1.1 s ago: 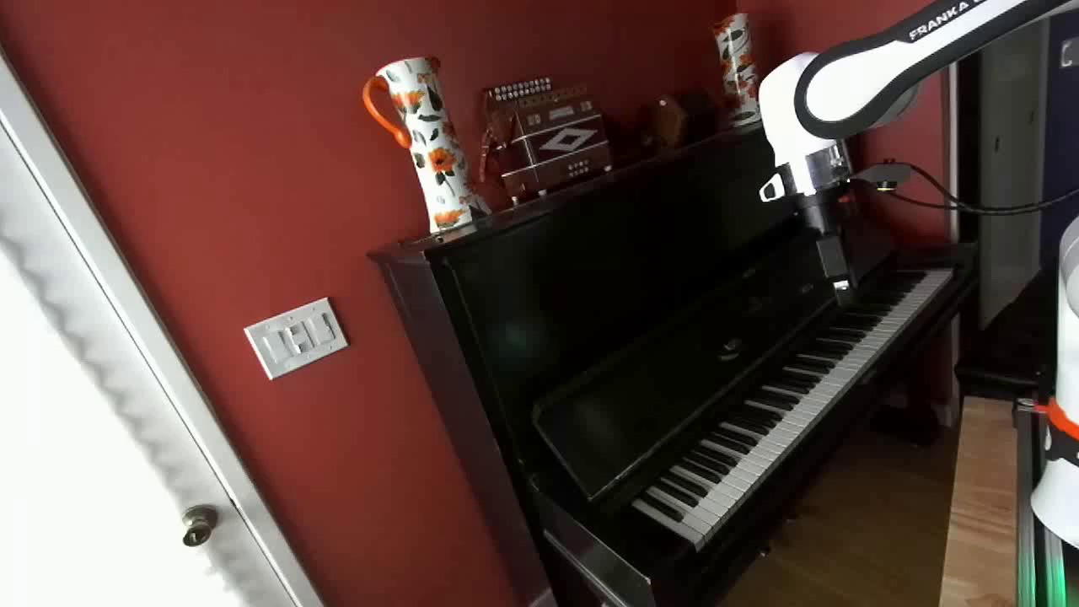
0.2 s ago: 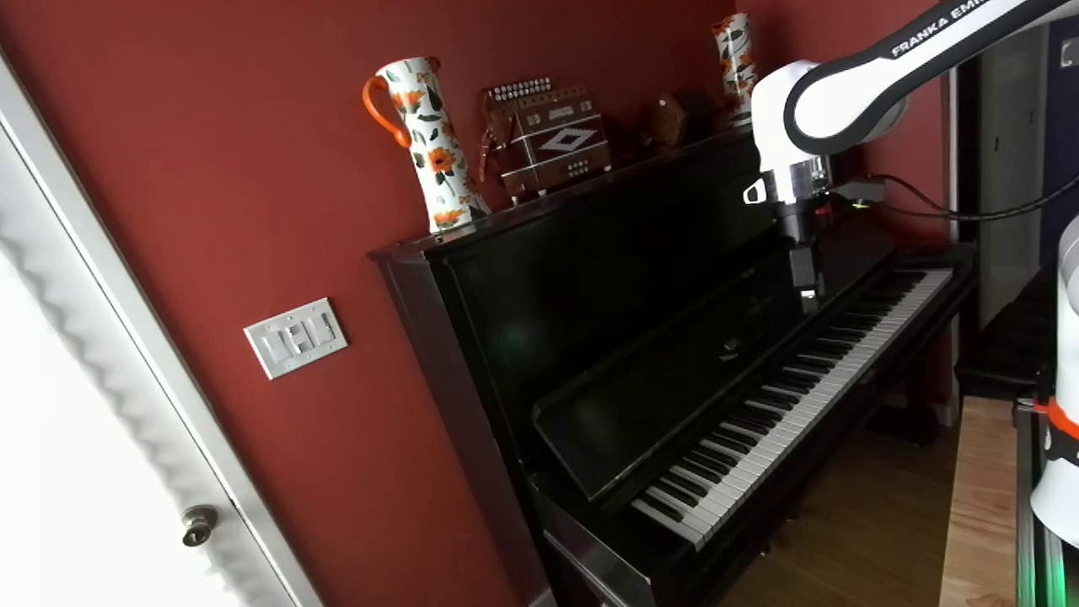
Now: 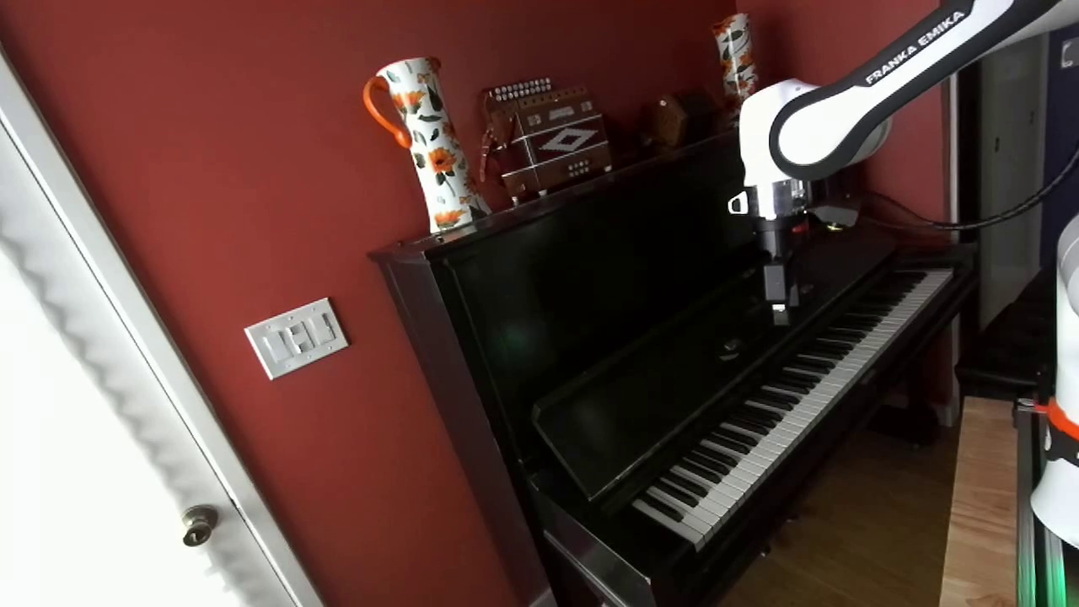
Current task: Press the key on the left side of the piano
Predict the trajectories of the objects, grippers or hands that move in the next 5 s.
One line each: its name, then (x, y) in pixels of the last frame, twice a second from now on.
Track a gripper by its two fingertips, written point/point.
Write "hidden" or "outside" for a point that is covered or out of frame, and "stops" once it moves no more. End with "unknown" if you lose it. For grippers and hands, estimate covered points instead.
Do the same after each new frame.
gripper: (793, 306)/(784, 324) (782, 348)/(774, 370) (783, 381)/(775, 406) (780, 384)/(772, 408) (774, 405)/(763, 428) (778, 428)/(774, 438) (775, 439)/(775, 439) (774, 444)/(774, 444) stops

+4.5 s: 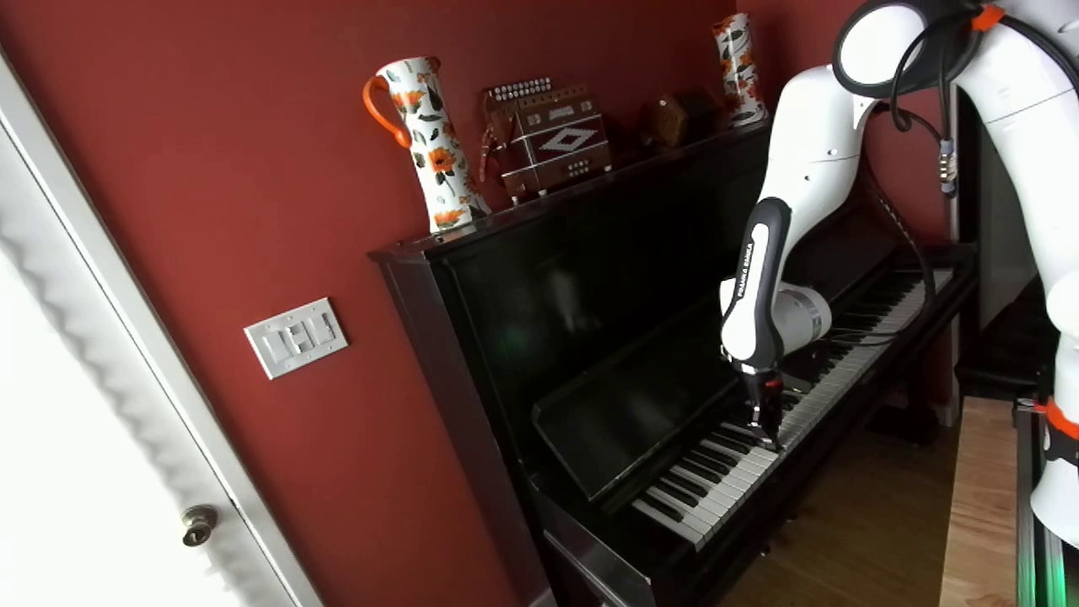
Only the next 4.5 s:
gripper: (774, 451)/(774, 451) (774, 451)/(774, 451) (774, 450)/(774, 450) (766, 440)/(766, 441) (761, 424)/(758, 431) (757, 402)/(749, 424) (749, 378)/(742, 405) (751, 360)/(744, 389) (745, 342)/(735, 371) unknown

